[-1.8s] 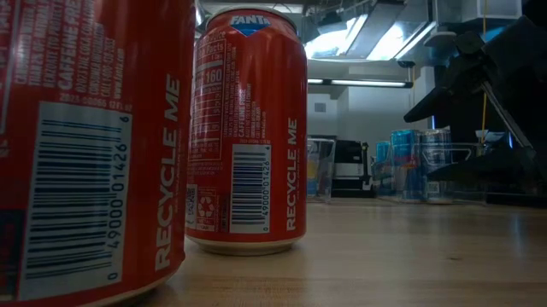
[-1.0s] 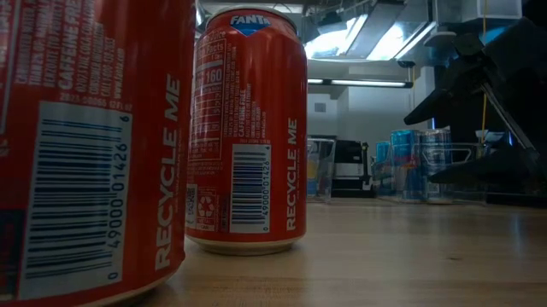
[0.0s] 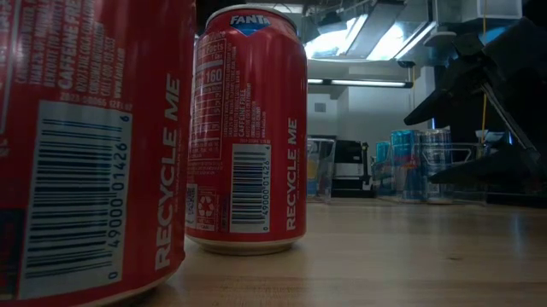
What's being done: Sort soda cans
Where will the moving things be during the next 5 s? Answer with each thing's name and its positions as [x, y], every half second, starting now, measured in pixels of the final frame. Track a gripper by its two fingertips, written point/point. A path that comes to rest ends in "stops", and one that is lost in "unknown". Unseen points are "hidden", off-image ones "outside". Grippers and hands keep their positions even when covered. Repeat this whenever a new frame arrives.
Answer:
red Fanta can: [246, 132] [249, 134] [258, 138] [263, 140] [262, 139] [259, 137] hidden hidden hidden hidden hidden
left gripper: [184, 9]/[203, 32] [225, 35]/[203, 53] [259, 66]/[216, 77] [274, 85]/[223, 91] [276, 91]/[222, 95] [273, 91]/[222, 92] outside outside outside outside outside

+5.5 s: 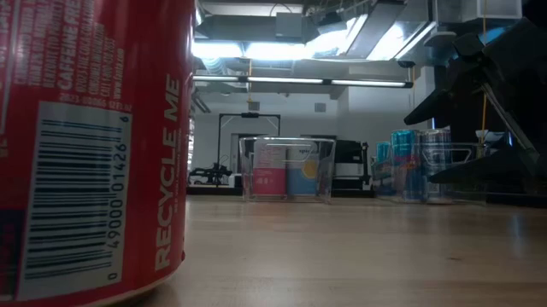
red Fanta can: [79, 135] [79, 135] [79, 135] [79, 135] [79, 135] [82, 134] [90, 134] [97, 133] [135, 88] [163, 55] [150, 69]

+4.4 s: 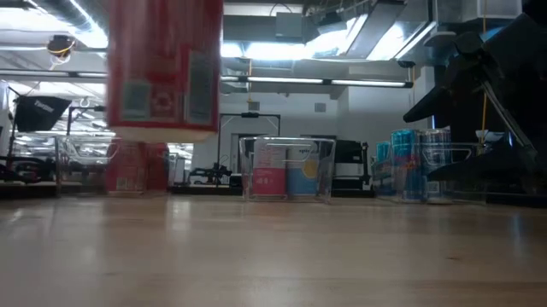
red Fanta can: [165, 53] [156, 61] [123, 97] [107, 116] [97, 138] [92, 155] [89, 162] stops
left gripper: outside [137, 28]/[178, 46] [118, 68]/[151, 89] [102, 87]/[138, 107] [89, 108]/[127, 127] [86, 123]/[136, 135] [87, 128]/[144, 135] [90, 122]/[134, 133] [106, 109]/[136, 118] [130, 68]/[171, 69] [134, 57]/[177, 49]
right gripper: [403, 119]/[426, 177] [403, 119]/[426, 176] [403, 119]/[426, 176] [403, 119]/[426, 176] [403, 119]/[426, 177] [403, 119]/[426, 177] [403, 119]/[426, 177] [403, 119]/[426, 177] [403, 119]/[426, 177] [403, 117]/[426, 177] [382, 128]/[412, 183]

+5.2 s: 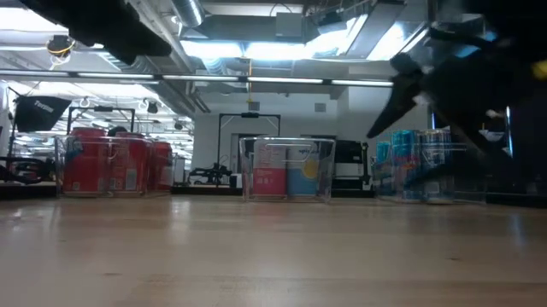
left gripper: [131, 65]/[170, 53] [130, 70]/[168, 62] [147, 72]/[173, 69] [142, 88]/[168, 63] [133, 95]/[162, 61] [123, 98]/[156, 62] [115, 102]/[151, 64] [111, 107]/[149, 72] [108, 111]/[148, 79] stops
right gripper: [368, 136]/[403, 187] [339, 101]/[383, 141] [372, 81]/[404, 119] [391, 62]/[415, 97] [402, 61]/[422, 95] [412, 64]/[427, 97] [420, 67]/[431, 99] stops

